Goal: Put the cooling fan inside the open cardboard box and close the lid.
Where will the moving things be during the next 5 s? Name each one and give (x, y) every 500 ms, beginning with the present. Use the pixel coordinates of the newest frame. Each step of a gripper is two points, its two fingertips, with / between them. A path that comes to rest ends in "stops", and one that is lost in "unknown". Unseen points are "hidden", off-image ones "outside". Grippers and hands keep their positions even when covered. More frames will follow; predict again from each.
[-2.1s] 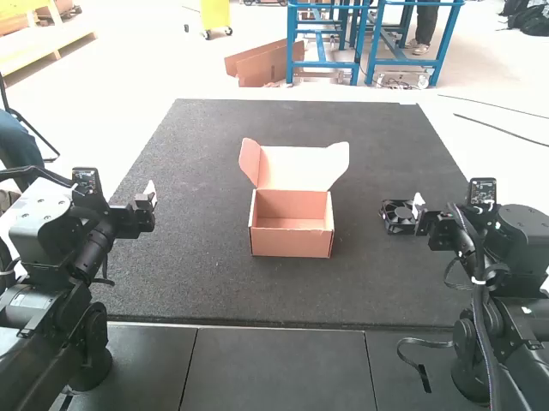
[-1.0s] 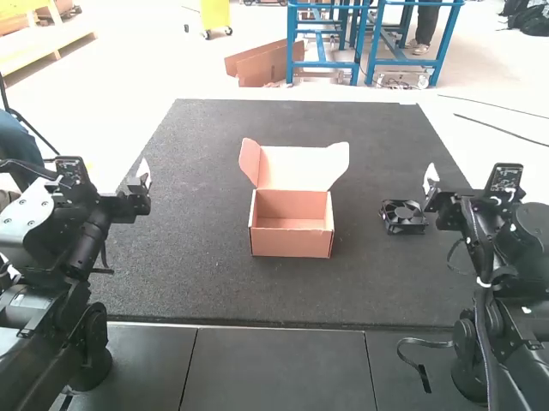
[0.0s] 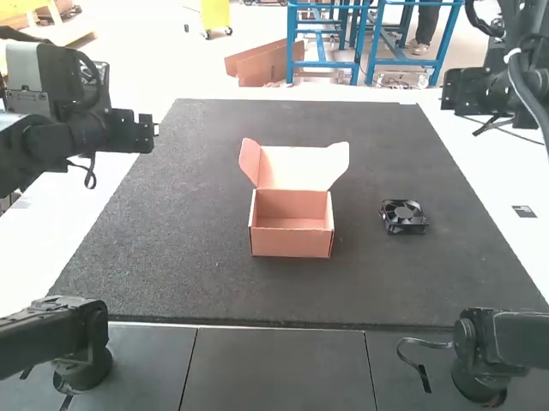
black cooling fan: (404, 217) (404, 217) (404, 217) (404, 217) (404, 217) (404, 217) (404, 217) (407, 216) (411, 201) (397, 144) (335, 155)
robot's left gripper: (106, 123)/(156, 122) (111, 125)/(159, 124) (113, 130)/(161, 130) (114, 132)/(161, 131) (114, 132)/(161, 130) (114, 131)/(161, 129) (114, 131)/(161, 129) (114, 132)/(161, 130) (111, 131)/(160, 129) (116, 140)/(163, 139) (115, 145)/(163, 144)
robot's right gripper: (447, 94)/(500, 91) (453, 147)/(499, 145) (435, 196)/(474, 198) (427, 201)/(463, 204) (422, 204)/(457, 207) (419, 203)/(454, 207) (418, 216)/(452, 219) (426, 220)/(428, 220) (434, 207)/(434, 207) (422, 147)/(422, 147) (357, 159)/(357, 159)

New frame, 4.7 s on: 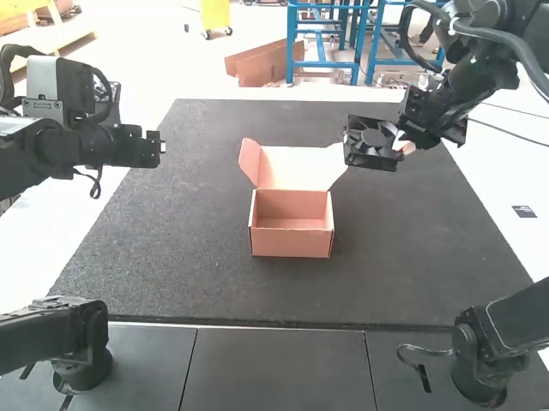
black cooling fan: (373, 143) (309, 163) (287, 182) (291, 197) (291, 214) (291, 218) (291, 223) stops
robot's left gripper: (116, 142)/(163, 141) (113, 143)/(161, 142) (112, 142)/(160, 141) (112, 142)/(160, 141) (112, 140)/(160, 139) (116, 125)/(164, 123) (148, 132)/(190, 132) (190, 145)/(227, 146) (202, 138)/(237, 138) (217, 143)/(251, 143) (227, 142)/(261, 142)
robot's right gripper: (397, 150)/(397, 150) (335, 169)/(335, 169) (309, 186)/(309, 186) (312, 200)/(312, 200) (310, 215)/(313, 216) (277, 169)/(311, 182) (331, 127)/(367, 133) (331, 136)/(366, 137) (322, 135)/(355, 136) (319, 138)/(351, 142) (324, 145)/(346, 149)

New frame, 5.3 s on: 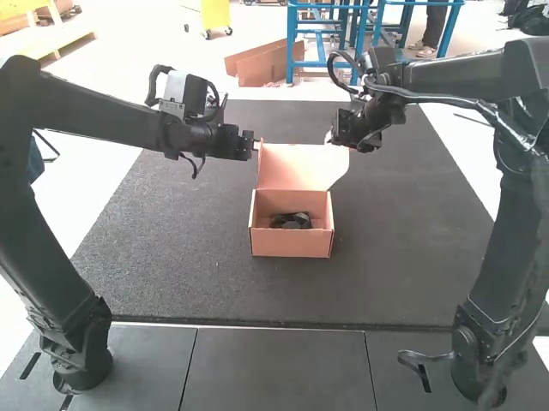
robot's left gripper: (227, 142)/(261, 142) (227, 142)/(261, 142) (227, 145)/(260, 144) (227, 140)/(261, 139) (228, 141)/(262, 140) (236, 148)/(269, 148) (233, 140)/(267, 140) (224, 135)/(260, 135) (201, 130)/(240, 131) (214, 151)/(251, 155) (223, 152)/(260, 157)
robot's right gripper: (328, 145)/(343, 148) (335, 145)/(337, 146) (337, 147)/(337, 147) (339, 150)/(339, 150) (331, 155)/(331, 155) (330, 163)/(330, 163) (328, 176)/(328, 176) (330, 182)/(330, 182) (330, 183)/(330, 183) (330, 185)/(330, 185) (331, 188)/(331, 188)

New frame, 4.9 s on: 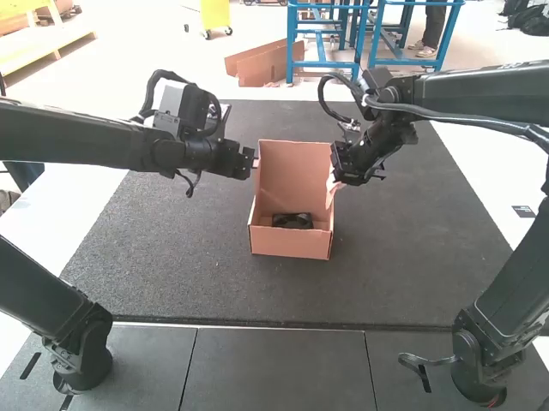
brown cardboard box: (293, 200) (293, 203) (295, 207) (297, 210) (298, 213) (298, 213) (298, 213) (298, 217) (298, 224) stops
robot's left gripper: (222, 153)/(259, 158) (226, 165)/(261, 171) (225, 172)/(261, 179) (216, 185)/(252, 192) (193, 165)/(231, 171) (214, 129)/(252, 134) (247, 133)/(285, 142) (245, 161)/(281, 173) (250, 199)/(284, 214) (250, 165)/(286, 178) (191, 89)/(233, 94)
robot's right gripper: (331, 187)/(331, 187) (333, 195)/(333, 195) (335, 206)/(335, 206) (338, 215)/(338, 215) (320, 205)/(354, 207) (343, 151)/(379, 151) (395, 105)/(437, 107) (391, 124)/(432, 124) (383, 135)/(423, 136) (384, 131)/(423, 133) (388, 121)/(427, 121)

